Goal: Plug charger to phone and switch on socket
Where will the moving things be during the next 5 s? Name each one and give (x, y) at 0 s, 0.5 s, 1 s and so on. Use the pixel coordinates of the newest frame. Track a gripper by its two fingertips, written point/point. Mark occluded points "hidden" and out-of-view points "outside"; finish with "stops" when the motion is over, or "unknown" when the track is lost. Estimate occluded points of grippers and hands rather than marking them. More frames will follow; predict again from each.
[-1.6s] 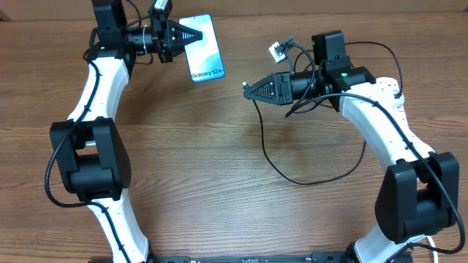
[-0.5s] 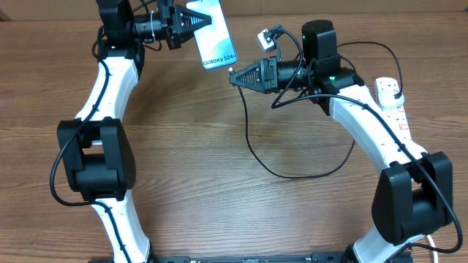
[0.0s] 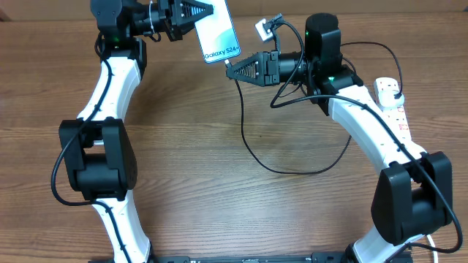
Galaxy phone with blue screen: (214, 28) (215, 22) (216, 17) (216, 17) (217, 17) (220, 18) (220, 18) (221, 20) (223, 21) (224, 22) (226, 24)
black charger cable plug: (230, 66) (230, 62) (232, 57) (236, 53) (235, 55) (235, 55) (235, 55) (235, 55) (236, 56) (236, 58) (237, 60)
robot's left gripper: (212, 9)/(212, 9) (212, 5)/(212, 5) outside outside outside outside outside (216, 1)/(216, 1) (220, 2)/(220, 2) (221, 6)/(221, 6) (223, 7)/(223, 7)
robot's right gripper: (230, 73)/(230, 73) (229, 68)/(229, 68) (234, 59)/(234, 59) (235, 58)/(235, 58) (235, 61)/(235, 61) (235, 60)/(235, 60) (235, 60)/(235, 60) (235, 60)/(235, 60) (235, 60)/(235, 60) (235, 63)/(235, 63) (236, 64)/(236, 64)

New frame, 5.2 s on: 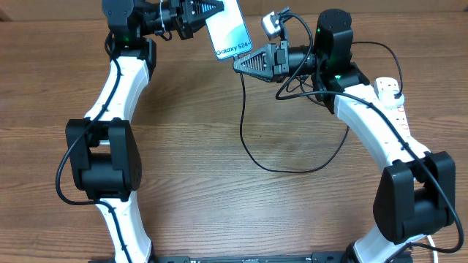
Galaxy phone with blue screen: (227, 24) (230, 36) (230, 51) (224, 64) (213, 67) (207, 89) (200, 111) (200, 113) (199, 115) stops
black charger cable plug: (237, 61) (235, 77) (233, 92) (229, 103) (224, 102) (219, 121) (213, 139) (212, 140) (210, 143) stops
robot's left gripper: (224, 7)/(224, 7) (235, 26)/(235, 26) (228, 28)/(228, 27) (221, 55)/(221, 55) (210, 56)/(210, 56) (205, 87)/(205, 87) (196, 103)/(196, 103) (193, 106)/(196, 104) (191, 111)/(195, 107) (188, 114)/(194, 109) (185, 115)/(195, 109)
robot's right gripper: (236, 65)/(236, 65) (238, 63)/(238, 66) (238, 65)/(239, 69) (242, 75)/(250, 82) (246, 80)/(256, 87) (247, 81)/(258, 88) stops

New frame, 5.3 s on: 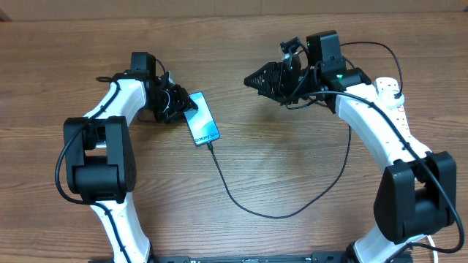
robot's left gripper: (184, 116)/(196, 107) (181, 116)/(198, 105) (169, 66)/(189, 54) (153, 68)/(184, 53) (125, 83)/(162, 68) (124, 88)/(162, 73) stops
robot's right gripper: (248, 82)/(259, 90) (248, 86)/(260, 92) (256, 99)/(258, 100) (296, 90)/(296, 90) (405, 78)/(405, 78) (428, 95)/(428, 95) (413, 106)/(413, 106) (409, 105)/(409, 105) (405, 107)/(405, 107) (403, 108)/(403, 108) (400, 109)/(400, 109)

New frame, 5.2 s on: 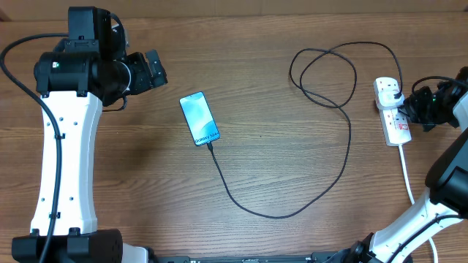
robot's right gripper: (401, 108)/(401, 108) (403, 106)/(403, 106) (401, 109)/(401, 109) (401, 108)/(401, 108) (400, 109)/(400, 109) (400, 109)/(400, 109) (397, 110)/(397, 110) (399, 109)/(399, 109) (428, 81)/(428, 81) (391, 63)/(391, 63) (359, 86)/(371, 87)

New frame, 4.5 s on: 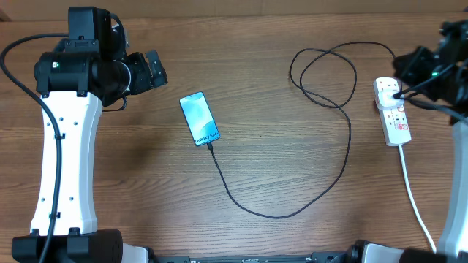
robot's right gripper: (391, 63)/(391, 63) (359, 86)/(371, 87) (346, 89)/(392, 95) (343, 88)/(388, 94) (348, 106)/(391, 111) (349, 126)/(389, 127) (343, 137)/(378, 137) (343, 141)/(377, 140) (339, 145)/(372, 147) stops

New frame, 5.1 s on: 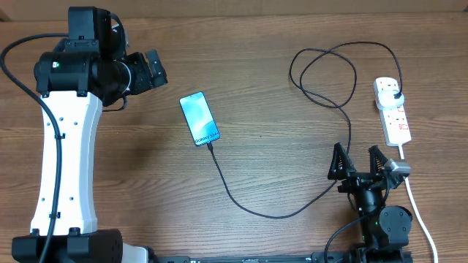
robot's left gripper: (126, 89)/(163, 74) (124, 89)/(162, 74) (122, 89)/(160, 74) (112, 85)/(152, 71) (121, 116)/(159, 108) (130, 141)/(165, 138) (129, 146)/(165, 144) (122, 149)/(159, 146) (111, 145)/(150, 143) (115, 150)/(153, 146) (120, 156)/(158, 152)

